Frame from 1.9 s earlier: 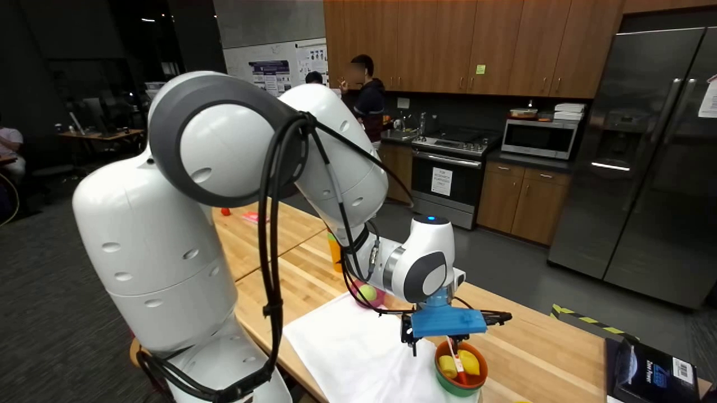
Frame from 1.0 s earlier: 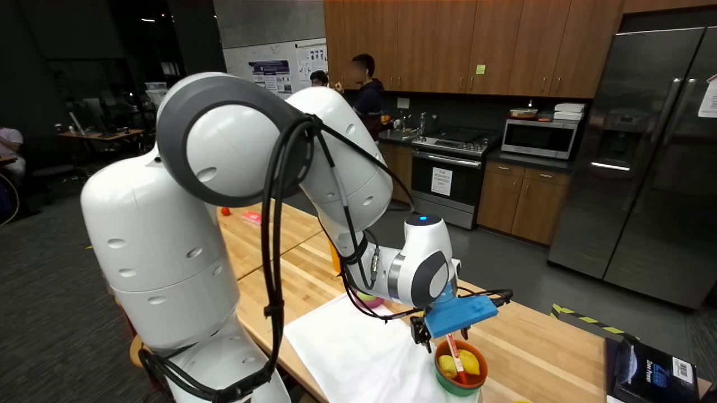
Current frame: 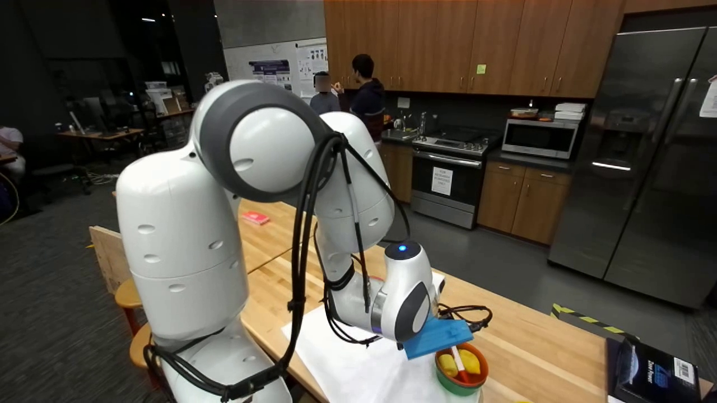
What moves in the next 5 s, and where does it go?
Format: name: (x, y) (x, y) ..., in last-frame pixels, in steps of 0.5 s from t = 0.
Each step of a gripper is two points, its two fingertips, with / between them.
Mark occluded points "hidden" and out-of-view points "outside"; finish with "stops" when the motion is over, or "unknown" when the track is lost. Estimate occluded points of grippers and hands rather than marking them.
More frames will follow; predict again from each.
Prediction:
yellow toy lemon: (468, 362) (473, 368) (470, 362) (469, 360) (469, 360) (468, 360) (468, 360) (468, 360) (468, 360) (478, 372) (479, 374)
gripper: (447, 342)/(415, 352) (449, 362)/(416, 371) (451, 350)/(419, 360) (451, 321)/(421, 329) (493, 284)/(462, 290) (498, 281)/(466, 287) (489, 291)/(457, 293) (469, 317)/(436, 310) (443, 320)/(411, 313) (447, 332)/(412, 328) (478, 323)/(439, 324)

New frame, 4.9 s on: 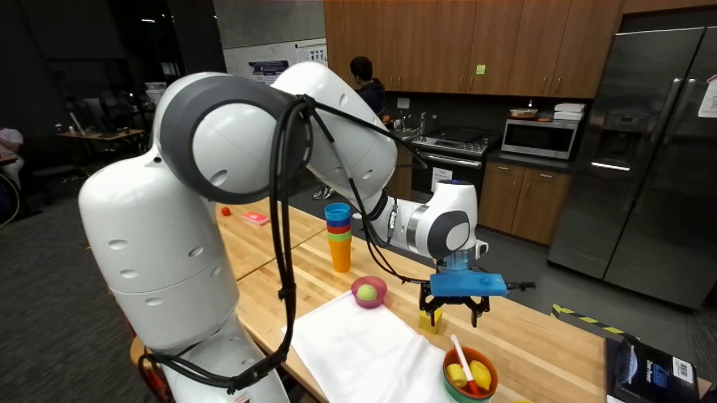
gripper: (471, 325)/(434, 324) (486, 327)/(446, 327) (486, 327)/(446, 328) (480, 337)/(440, 337) (486, 356)/(444, 355) (493, 357)/(453, 357) (486, 346)/(448, 349) (477, 326)/(443, 330) (479, 329)/(445, 331) (473, 332)/(439, 333) (472, 339)/(437, 339)

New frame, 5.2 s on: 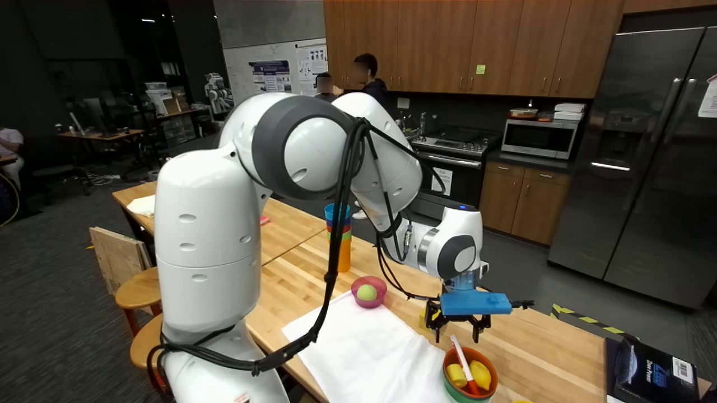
gripper: (474, 340)/(439, 341) (474, 347)/(438, 347) (473, 348)/(437, 348) (466, 351)/(431, 355) (459, 354)/(425, 362) (472, 341)/(437, 351) (466, 334)/(433, 343) (458, 344)/(424, 350) (473, 351)/(436, 356) (481, 360)/(444, 369) (476, 367)/(441, 384)

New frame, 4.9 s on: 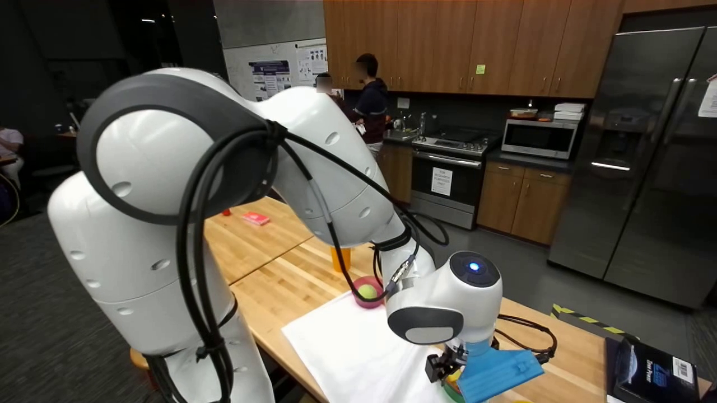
red spatula with white handle: (463, 366) (463, 366) (463, 367) (463, 368) (462, 364) (449, 332) stops
stacked orange and green bowls: (467, 376) (467, 376) (467, 376) (467, 376) (466, 372) (456, 342) stops
yellow toy corn piece: (454, 375) (454, 375) (454, 375) (455, 376) (454, 372) (443, 340) stops
gripper: (478, 366)/(442, 381) (475, 366)/(442, 384) (485, 363)/(453, 378) (488, 367)/(456, 383) (487, 367)/(455, 382) (462, 319)/(436, 334) (463, 320)/(437, 335) (461, 323)/(435, 337) (469, 320)/(444, 337) (461, 299)/(437, 317) (453, 299)/(431, 316)

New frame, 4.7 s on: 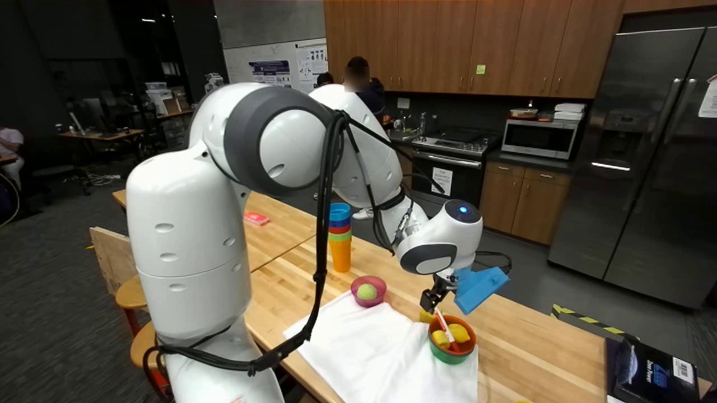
red spatula with white handle: (447, 330) (447, 330) (447, 330) (447, 331) (447, 331) (451, 323) (443, 315) (427, 313) stops
gripper: (453, 294)/(431, 311) (453, 303)/(431, 320) (449, 305)/(430, 320) (439, 311)/(432, 316) (436, 313)/(432, 316) (438, 307)/(434, 310) (429, 292)/(426, 296) (409, 299)/(406, 303) stops

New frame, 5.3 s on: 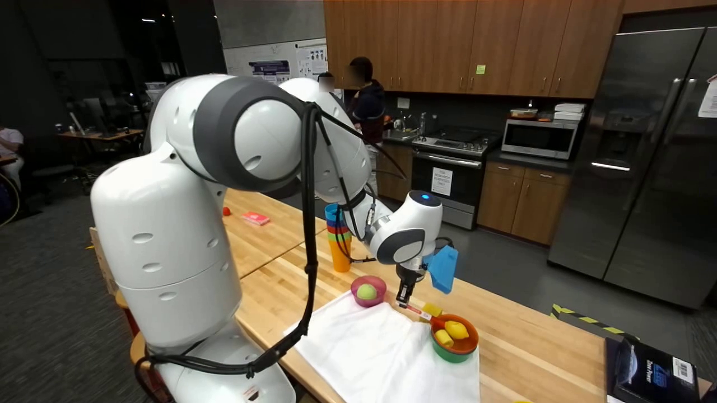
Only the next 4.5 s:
red spatula with white handle: (422, 315) (404, 311) (392, 306) (379, 312) (365, 322) hidden hidden hidden hidden hidden
gripper: (404, 302)/(403, 306) (385, 304)/(386, 309) (371, 300)/(373, 305) (362, 302)/(364, 307) (345, 321)/(349, 323) (361, 339)/(367, 339) (358, 338)/(364, 339) (360, 322)/(365, 322) (359, 317)/(364, 318) (351, 310)/(357, 310)

